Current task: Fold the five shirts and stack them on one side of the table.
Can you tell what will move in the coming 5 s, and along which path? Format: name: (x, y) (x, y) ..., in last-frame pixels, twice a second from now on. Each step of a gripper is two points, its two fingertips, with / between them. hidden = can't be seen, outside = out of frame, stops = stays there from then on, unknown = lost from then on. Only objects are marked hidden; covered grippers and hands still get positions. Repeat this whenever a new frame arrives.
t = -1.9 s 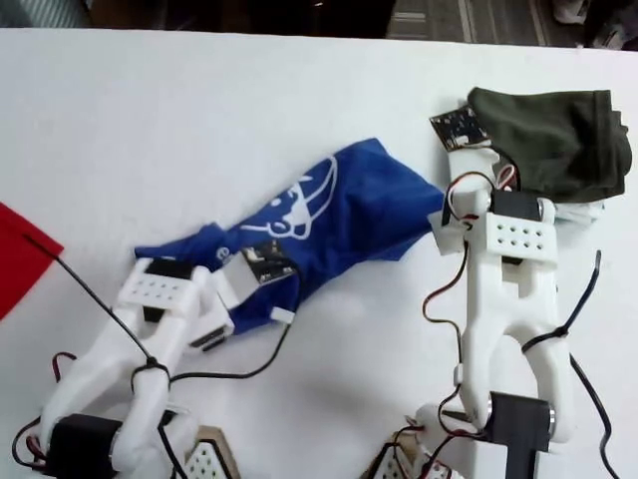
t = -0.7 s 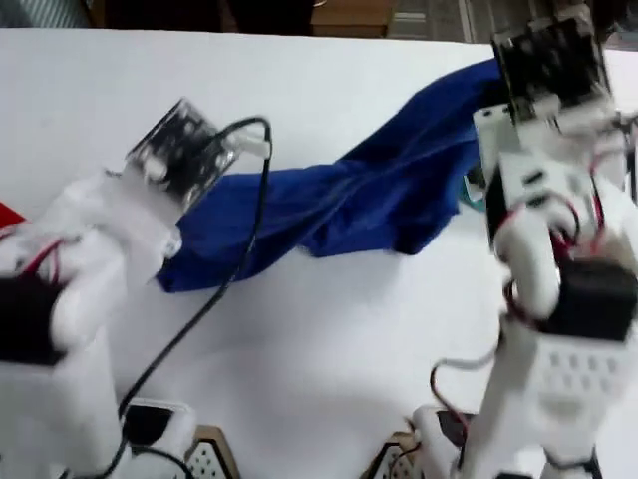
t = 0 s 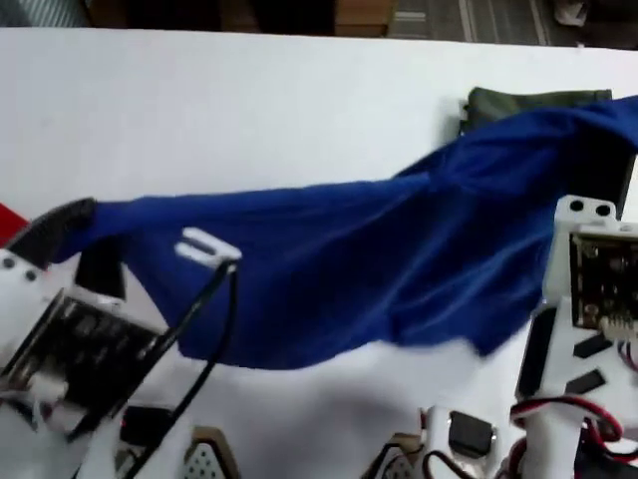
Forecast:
blue printed T-shirt: (349, 251) (324, 254) (320, 251) (317, 247) (313, 242) (308, 233) (306, 231) (308, 246) (313, 254) (319, 266) (320, 276)
left gripper: (92, 206)/(103, 223) (29, 212)/(44, 226) (63, 193)/(76, 204) (97, 174)/(107, 183) (130, 151)/(139, 159) (156, 120)/(164, 126) (159, 124)/(167, 129) (167, 168)/(174, 172) (158, 198)/(165, 202) (146, 236)/(153, 240) (151, 282)/(158, 286)
right gripper: (612, 135)/(632, 118) (612, 184)/(634, 173) (568, 155)/(586, 145) (524, 127)/(537, 118) (479, 104)/(489, 96) (441, 96)/(449, 91) (425, 82)/(433, 77) (412, 129)/(419, 125) (423, 137)/(430, 133) (439, 174)/(446, 170) (458, 263)/(465, 259)

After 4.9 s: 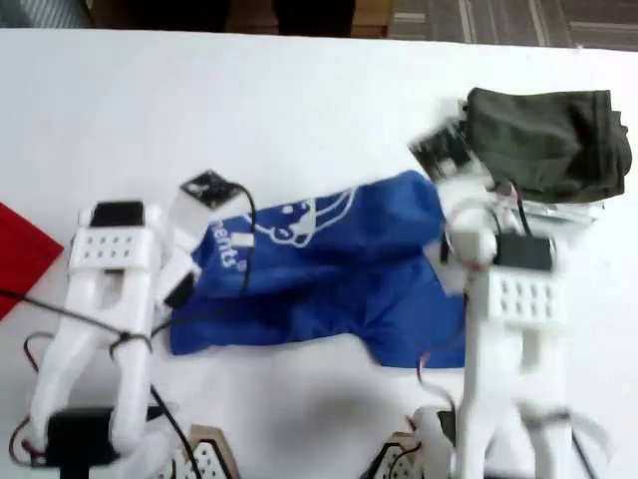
blue printed T-shirt: (321, 274) (317, 281) (314, 285) (314, 285) (313, 284) (309, 281) (306, 276) stops
left gripper: (151, 277)/(158, 281) (151, 302)/(158, 306) (147, 307)/(158, 311) (130, 273)/(151, 280) (126, 252)/(151, 258) (143, 247)/(161, 251) (150, 238)/(165, 240) (148, 239)/(163, 241) (152, 270)/(167, 272) (150, 288)/(165, 291) (145, 299)/(159, 303)
right gripper: (457, 252)/(464, 249) (466, 305)/(473, 302) (457, 315)/(473, 311) (450, 291)/(472, 282) (439, 263)/(462, 252) (423, 230)/(440, 222) (419, 200)/(433, 194) (425, 197)/(438, 191) (424, 210)/(436, 205) (450, 196)/(462, 191) (435, 201)/(449, 192)

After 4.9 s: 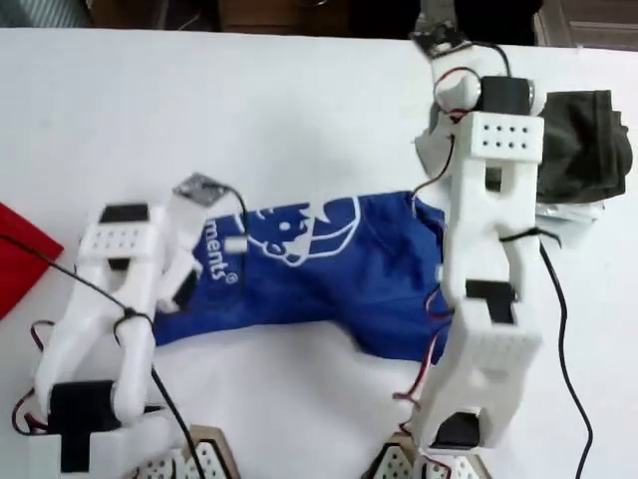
blue printed T-shirt: (304, 271) (304, 270) (304, 268) (304, 268) (304, 268) (303, 268) (301, 265) (297, 258) stops
right gripper: (439, 181)/(452, 174) (421, 281)/(437, 267) (409, 346)/(427, 327) (407, 359)/(424, 337) (406, 367)/(420, 345) (409, 356)/(418, 343) (411, 320)/(417, 313) (409, 265)/(415, 258) (405, 237)/(412, 230) (404, 232)/(414, 223) (393, 220)/(406, 209)

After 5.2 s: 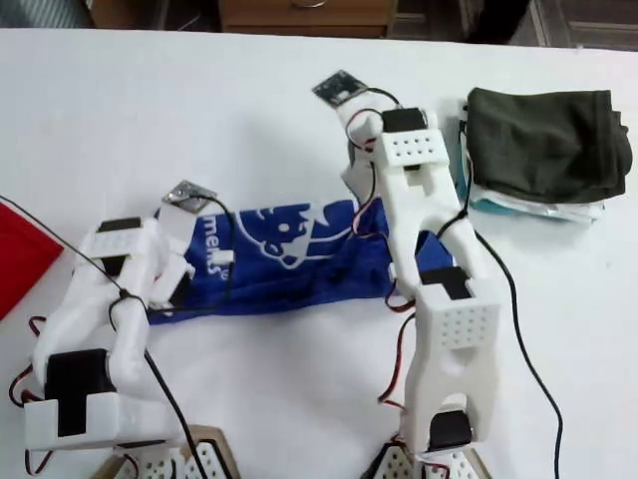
blue printed T-shirt: (294, 254) (294, 254) (294, 255) (294, 255) (295, 257) (301, 265) stops
right gripper: (373, 205)/(389, 192) (403, 213)/(419, 201) (368, 228)/(384, 217) (372, 218)/(388, 207) (381, 244)/(396, 234) (403, 278)/(417, 267) (372, 272)/(386, 260) (347, 226)/(361, 214) (349, 237)/(363, 226) (326, 242)/(340, 230) (389, 264)/(403, 253)

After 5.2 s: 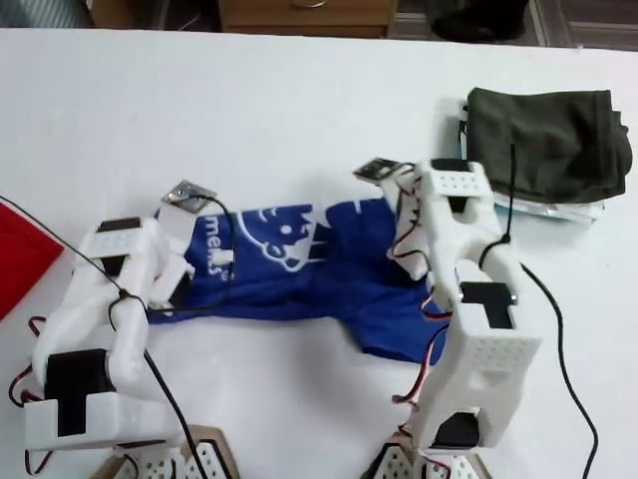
blue printed T-shirt: (303, 267) (303, 267) (303, 267) (303, 267) (302, 267) (300, 263) (296, 259) stops
right gripper: (415, 273)/(429, 262) (413, 308)/(426, 293) (410, 343)/(423, 324) (409, 371)/(419, 351) (406, 354)/(413, 343) (408, 321)/(414, 313) (405, 273)/(411, 265) (396, 220)/(403, 212) (386, 247)/(397, 235) (371, 265)/(384, 251) (363, 234)/(376, 221)

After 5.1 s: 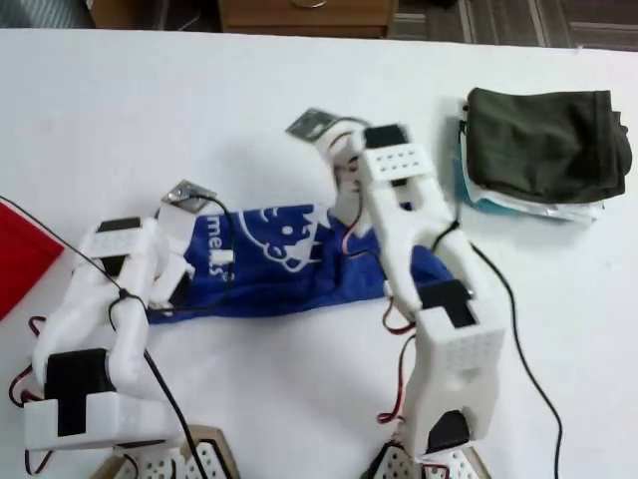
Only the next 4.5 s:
left gripper: (148, 292)/(159, 297) (148, 292)/(159, 297) (148, 292)/(159, 297) (148, 292)/(159, 297) (148, 292)/(159, 297) (148, 292)/(159, 297) (148, 292)/(159, 297) (148, 292)/(159, 297) (139, 281)/(152, 286) (119, 271)/(138, 274)
right gripper: (363, 227)/(376, 214) (409, 233)/(421, 222) (423, 238)/(434, 229) (422, 222)/(431, 215) (405, 208)/(414, 201) (410, 196)/(421, 188) (420, 214)/(432, 205) (420, 252)/(432, 243) (423, 254)/(435, 245) (461, 271)/(473, 262)

